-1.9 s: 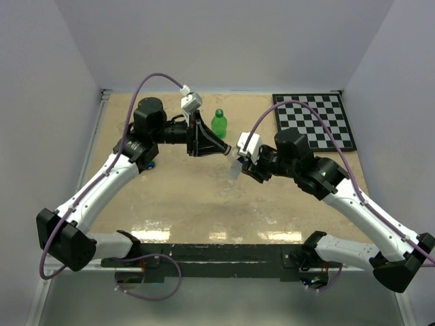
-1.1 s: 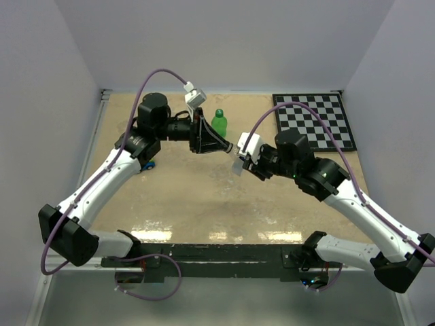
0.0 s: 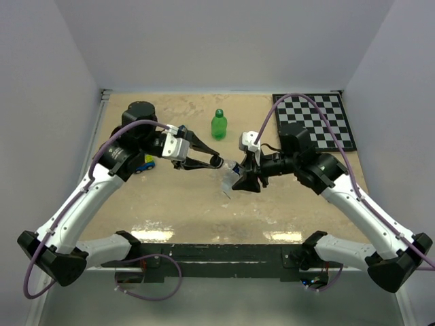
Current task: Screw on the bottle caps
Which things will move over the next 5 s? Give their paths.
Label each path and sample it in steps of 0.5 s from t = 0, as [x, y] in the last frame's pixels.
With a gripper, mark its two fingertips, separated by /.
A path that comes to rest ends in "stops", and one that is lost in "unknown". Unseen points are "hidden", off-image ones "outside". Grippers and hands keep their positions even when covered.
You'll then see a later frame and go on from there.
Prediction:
clear plastic bottle: [230, 175] [229, 162] [229, 150] [233, 139] [234, 138] [235, 139] [233, 139] [232, 148] [230, 165] [229, 160] [234, 139]
black bottle cap: [216, 161] [217, 149] [219, 136] [225, 124] hidden hidden hidden [227, 134] [227, 151] [224, 147] [229, 127]
robot's left gripper: [219, 157]/[217, 168] [221, 150]/[213, 179] [211, 126]/[217, 157] [211, 116]/[224, 123] [220, 119]/[235, 121] [224, 120]/[235, 122] [224, 122]/[232, 122] [227, 124]/[232, 127] [236, 148]/[234, 160] [232, 142]/[224, 173] [209, 111]/[222, 130]
robot's right gripper: [232, 185]/[233, 174] [226, 177]/[226, 165] [230, 162]/[233, 151] [235, 147]/[241, 137] [235, 147]/[242, 137] [235, 147]/[241, 137] [234, 148]/[241, 138] [233, 152]/[239, 142] [226, 175]/[226, 162] [225, 172]/[226, 160] [236, 149]/[242, 139]

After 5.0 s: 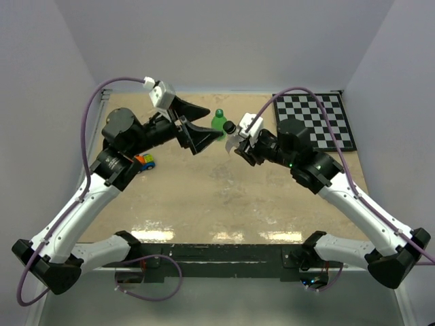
clear plastic bottle: [235, 139] [233, 139] [233, 140] [230, 147] [227, 163] [229, 159] [231, 144] [232, 144] [232, 144] stops
black bottle cap: [229, 127] [227, 128] [227, 128] hidden [219, 153] [220, 149] [224, 133] [224, 132] [225, 132] [226, 131] [229, 130]
robot's left gripper: [209, 111]/[222, 130] [215, 116]/[228, 122] [221, 122]/[231, 125] [226, 128]/[230, 131] [221, 153]/[220, 163] [217, 141]/[217, 168] [205, 122]/[221, 140] [211, 115]/[227, 129] [214, 116]/[230, 128] [203, 126]/[220, 138] [202, 130]/[217, 143]
robot's right gripper: [236, 149]/[242, 139] [238, 149]/[243, 139] [238, 148]/[244, 138] [236, 153]/[242, 142] [230, 174]/[232, 162] [232, 167]/[235, 156] [238, 152]/[244, 141] [238, 152]/[244, 142] [238, 152]/[244, 142] stops

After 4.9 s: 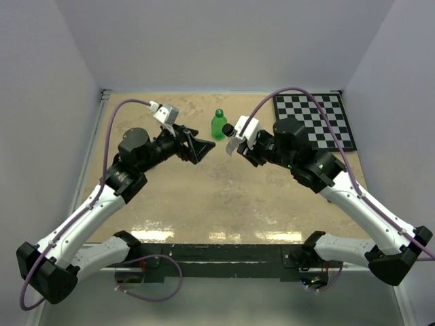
clear plastic bottle: [234, 141] [235, 141] [235, 141] [235, 141] [236, 140] [236, 140] [236, 140] [236, 141] [230, 154] [228, 166] [232, 152]
black bottle cap: [228, 130] [229, 130] [230, 130] [230, 129] [230, 128] [230, 128] [231, 129] [231, 129] [227, 143] [220, 157] [225, 140]
robot's left gripper: [198, 132]/[214, 143] [211, 111]/[226, 125] [219, 112]/[234, 124] [215, 117]/[231, 128] [198, 123]/[216, 130] [211, 114]/[225, 125] [224, 115]/[236, 121] [230, 122]/[236, 125] [228, 132]/[232, 139] [224, 155]/[222, 165] [206, 120]/[218, 150]
robot's right gripper: [240, 149]/[246, 139] [240, 149]/[246, 139] [240, 150]/[245, 139] [240, 150]/[246, 140] [241, 150]/[247, 139] [241, 150]/[247, 139] [240, 150]/[246, 139] [240, 150]/[247, 140] [235, 159]/[239, 148] [233, 178]/[233, 166] [242, 158]/[246, 147]

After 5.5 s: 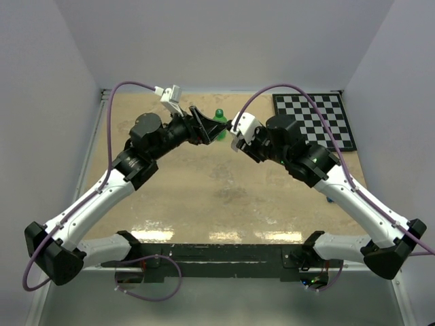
clear plastic bottle: [237, 137] [237, 137] [237, 137] [237, 137] [237, 137] [237, 137] [235, 139] [235, 157] [234, 149] [237, 141] [238, 140]
black bottle cap: [230, 125] hidden hidden hidden hidden hidden [230, 127] [228, 144] [227, 138] hidden hidden
robot's left gripper: [213, 122]/[226, 124] [222, 122]/[235, 122] [224, 118]/[237, 119] [225, 120]/[237, 120] [224, 121]/[233, 121] [227, 123]/[233, 123] [229, 123]/[234, 126] [230, 140]/[229, 150] [221, 130]/[225, 157] [218, 118]/[232, 123] [223, 122]/[236, 122]
robot's right gripper: [246, 146]/[252, 135] [246, 146]/[252, 136] [245, 146]/[252, 136] [245, 147]/[251, 137] [245, 146]/[251, 136] [245, 146]/[251, 136] [243, 149]/[249, 138] [242, 166]/[246, 154] [242, 159]/[246, 148] [245, 149]/[251, 138] [246, 149]/[252, 138]

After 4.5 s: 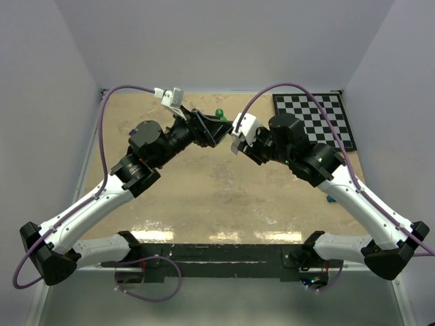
clear plastic bottle: [237, 140] [238, 140] [238, 141] [235, 139] [232, 156] [231, 154] [233, 148] stops
black bottle cap: hidden hidden hidden hidden [224, 145] [223, 143] [226, 136] [227, 133] hidden hidden hidden
robot's left gripper: [219, 117]/[233, 122] [223, 122]/[236, 122] [229, 125]/[235, 125] [228, 120]/[234, 124] [230, 139]/[231, 149] [226, 135]/[227, 163] [202, 111]/[218, 123] [215, 124]/[229, 124] [222, 128]/[233, 127] [229, 130]/[235, 130] [229, 129]/[235, 131]
robot's right gripper: [245, 149]/[251, 138] [246, 149]/[252, 138] [246, 149]/[252, 139] [241, 148]/[246, 137] [238, 164]/[241, 152] [238, 164]/[241, 153] [241, 156]/[246, 144] [242, 154]/[247, 143] [243, 153]/[249, 143] [244, 153]/[250, 142] [240, 156]/[245, 145]

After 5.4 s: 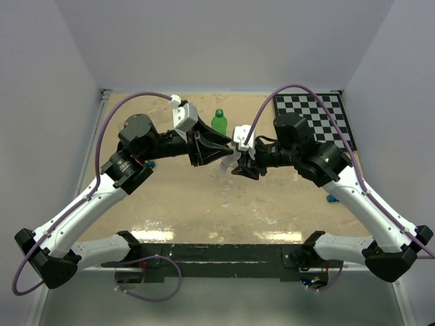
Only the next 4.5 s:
clear plastic bottle: [229, 158] [228, 160] [228, 153] [228, 151] [214, 142] [202, 145] [206, 144] stops
black bottle cap: [228, 146] [222, 150] [224, 143] hidden hidden hidden hidden hidden hidden [209, 132]
robot's left gripper: [231, 141]/[233, 150] [218, 122]/[228, 140] [218, 127]/[228, 138] [226, 136]/[229, 139] [202, 127]/[210, 130] [195, 134]/[203, 136] [200, 132]/[209, 133] [198, 131]/[212, 134] [187, 123]/[211, 124] [117, 124]/[142, 116]
robot's right gripper: [232, 171]/[233, 159] [231, 170]/[233, 158] [232, 163]/[235, 151] [231, 160]/[236, 148] [238, 157]/[256, 134] [263, 147]/[290, 132] [271, 147]/[300, 134] [273, 148]/[302, 134] [287, 146]/[318, 138] [315, 150]/[343, 158]

